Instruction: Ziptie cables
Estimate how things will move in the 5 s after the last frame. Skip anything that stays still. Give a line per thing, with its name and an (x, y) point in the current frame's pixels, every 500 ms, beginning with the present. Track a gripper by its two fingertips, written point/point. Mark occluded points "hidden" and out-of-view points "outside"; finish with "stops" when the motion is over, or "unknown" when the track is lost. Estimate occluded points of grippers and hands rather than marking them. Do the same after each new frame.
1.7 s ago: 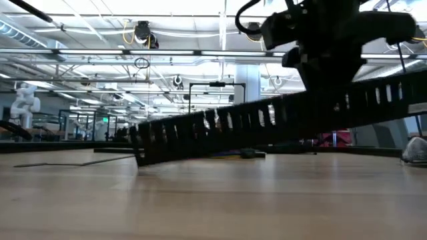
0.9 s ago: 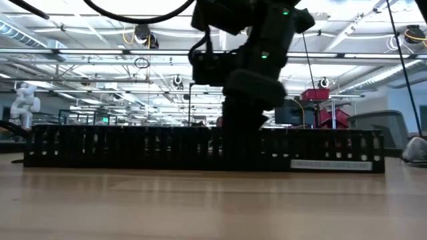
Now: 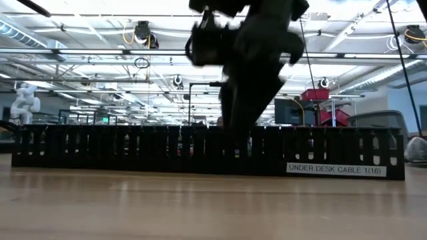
multicolored cable bundle: (217, 154) (217, 154) (217, 154) (217, 154) (217, 154) (216, 143) (214, 116) (215, 93) (225, 110) (237, 153) (237, 153)
robot's left gripper: outside outside (123, 78)/(123, 78) (147, 104)/(147, 104) (145, 118)/(145, 118) (148, 117)/(148, 117) (159, 90)/(159, 90) (185, 62)/(185, 62) (195, 15)/(195, 15) (177, 34)/(177, 34) (166, 45)/(166, 45)
robot's right gripper: (233, 137)/(229, 141) (273, 96)/(268, 99) (251, 132)/(247, 131) (239, 142)/(238, 139) (248, 160)/(245, 158) (245, 159)/(245, 159) (264, 127)/(264, 127) (248, 57)/(248, 58) (247, 31)/(247, 32) (262, 106)/(261, 108) (280, 159)/(275, 158)

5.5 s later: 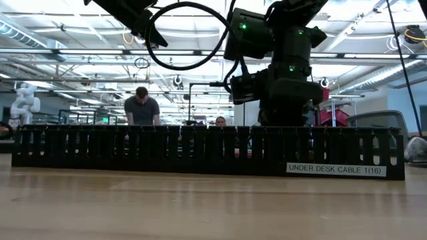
multicolored cable bundle: (237, 153) (243, 115) (244, 85) (241, 61) (239, 37) (238, 30) (228, 32) (203, 39) (164, 42) (105, 38) (7, 23)
robot's left gripper: (166, 45)/(166, 45) (162, 47)/(162, 47) (196, 57)/(196, 57) (219, 60)/(219, 60) (185, 36)/(185, 36) (196, 0)/(196, 0) (197, 10)/(197, 10) (168, 0)/(168, 0) (162, 5)/(162, 5) (157, 17)/(157, 17) (150, 24)/(150, 24)
robot's right gripper: (281, 184)/(280, 183) (279, 132)/(279, 132) (256, 46)/(256, 46) (244, 14)/(244, 15) outside outside outside outside outside outside outside

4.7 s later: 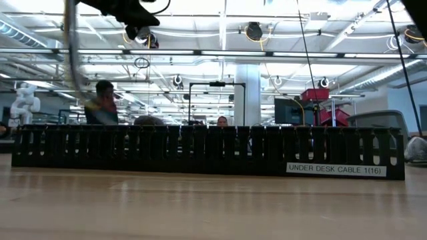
multicolored cable bundle: (81, 37) (19, 34) (69, 63) (101, 75) (94, 76) (130, 107) (116, 120) (103, 133) (100, 136) stops
robot's left gripper: (157, 22)/(157, 22) (146, 28)/(146, 28) (145, 29)/(145, 29) (145, 29)/(145, 29) (134, 42)/(134, 42) (133, 45)/(133, 45) (132, 46)/(132, 46) (126, 54)/(126, 54) stops
robot's right gripper: outside outside (116, 36)/(117, 37) (113, 29)/(114, 30) (116, 10)/(116, 12) (176, 74)/(176, 75) (179, 83)/(187, 92) (198, 74)/(206, 82) (149, 69)/(168, 79) (169, 104)/(192, 111) (162, 123)/(184, 129)

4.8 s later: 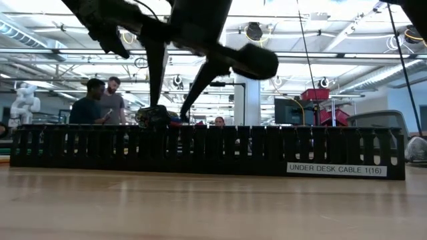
black slotted cable tray: (207, 151) (205, 150) (205, 150) (206, 150) (207, 150) (209, 150) (211, 150) (213, 150) (217, 150) (234, 150) (248, 149)
multicolored cable bundle: (99, 137) (102, 136) (115, 133) (130, 108) (118, 75) (101, 56) (92, 46) (96, 50) (104, 52) (125, 44) (143, 36)
robot's left gripper: (126, 56)/(126, 56) (126, 56)/(126, 56) (127, 56)/(127, 56) (137, 33)/(137, 33) (134, 21)/(126, 8) (134, 49)/(123, 30) (128, 23)/outside (130, 18)/outside (125, 14)/outside (162, 22)/(155, 10) (161, 16)/(160, 14)
robot's right gripper: (160, 109)/(182, 116) (164, 124)/(184, 130) (179, 127)/(181, 127) (177, 73)/(179, 74) (197, 36)/(198, 37) (196, 19)/(196, 20) (189, 12)/(189, 13) (181, 10)/(181, 10) (194, 14)/(194, 15) (208, 15)/(208, 16) (223, 7)/(224, 7)

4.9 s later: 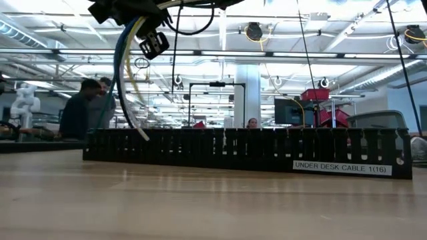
multicolored cable bundle: (143, 37) (143, 33) (149, 32) (162, 37) (178, 42) (199, 48) (215, 59) (229, 74) (237, 88) (241, 101) (242, 113)
robot's left gripper: (160, 17)/(159, 14) (156, 13)/(155, 10) (147, 25)/(146, 22) (149, 39)/(149, 37) (146, 53)/(145, 52) (140, 61)/(139, 60) (139, 90)/(138, 89) (147, 94)/(146, 92) (144, 105)/(142, 104) (138, 128)/(137, 127) (139, 134)/(138, 133)
robot's right gripper: (220, 7)/(220, 8) (235, 13)/(235, 14) (242, 11)/(242, 11) (252, 11)/(253, 11) (265, 28)/(265, 28) (288, 35)/(288, 36) (313, 33)/(313, 33) (337, 63)/(338, 63) (358, 87)/(359, 87) (362, 91)/(363, 91) (351, 106)/(351, 106)

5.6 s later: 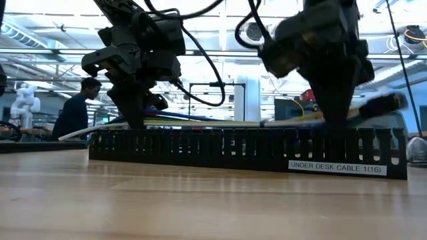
black slotted cable tray: (248, 149) (249, 149) (251, 147) (246, 145) (239, 146) (240, 149) (238, 149) (238, 149) (238, 149) (238, 149) (234, 149)
multicolored cable bundle: (240, 123) (235, 126) (234, 132) (226, 136) (212, 140) (208, 145) (207, 145) (207, 145) (207, 145) (206, 147) (200, 148)
robot's left gripper: (139, 135)/(138, 134) (136, 136)/(134, 136) (134, 137)/(133, 136) (137, 137)/(131, 133) (126, 133)/(113, 125) (127, 125)/(113, 118) (150, 98)/(137, 94) (160, 116)/(160, 116) (155, 120)/(155, 120) (148, 126)/(148, 126) (167, 86)/(167, 86)
robot's right gripper: (349, 130)/(349, 130) (349, 137)/(351, 138) (348, 133)/(351, 138) (336, 124)/(340, 131) (332, 122)/(334, 129) (329, 121)/(332, 126) (294, 86)/(301, 92) (297, 92)/(300, 93) (313, 94)/(313, 94) stops

